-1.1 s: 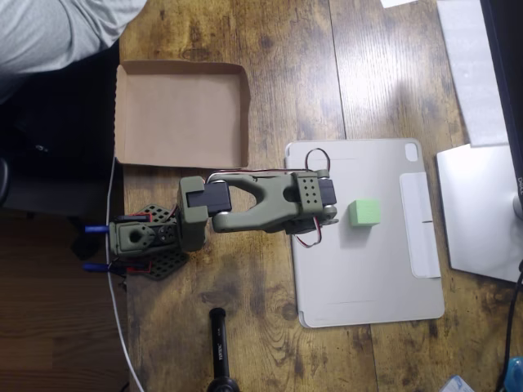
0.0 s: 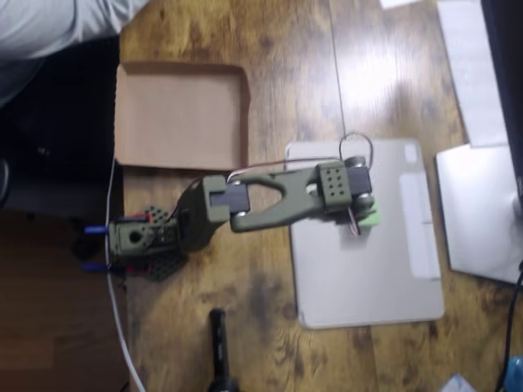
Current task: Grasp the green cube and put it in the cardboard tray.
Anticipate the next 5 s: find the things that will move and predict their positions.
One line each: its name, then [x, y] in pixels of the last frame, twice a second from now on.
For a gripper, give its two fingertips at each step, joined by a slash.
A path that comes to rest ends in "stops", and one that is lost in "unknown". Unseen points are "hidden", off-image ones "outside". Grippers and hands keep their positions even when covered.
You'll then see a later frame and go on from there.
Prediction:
green cube: [364, 213] [364, 213] [364, 213] hidden hidden [353, 215] [353, 215] hidden hidden [243, 107] [222, 105]
gripper: [292, 219]/[292, 219] [325, 216]/[330, 215] [337, 219]/[366, 211] [335, 222]/[367, 213] [330, 227]/[361, 217] [333, 226]/[347, 222] [334, 227]/[345, 224] [338, 208]/[349, 203] [295, 155]/[309, 147] [224, 128]/[233, 114] [210, 132]/[217, 117]

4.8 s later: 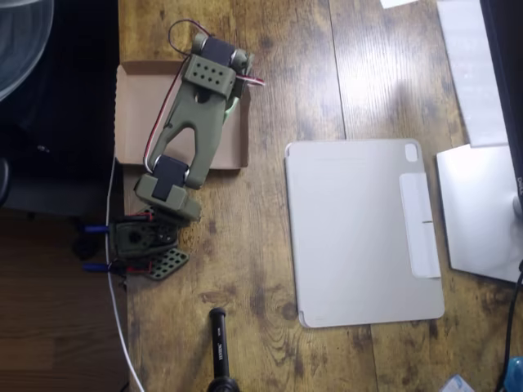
green cube: [222, 105] [222, 106] [193, 120] stops
gripper: [211, 128]/[218, 113] [209, 133]/[217, 117] [209, 135]/[219, 114] [250, 166]/[268, 150] [278, 223]/[302, 214] [283, 246]/[307, 241] [264, 241]/[274, 240] [224, 225]/[228, 226] [224, 226]/[229, 227] [224, 229]/[229, 230] [223, 224]/[226, 224]

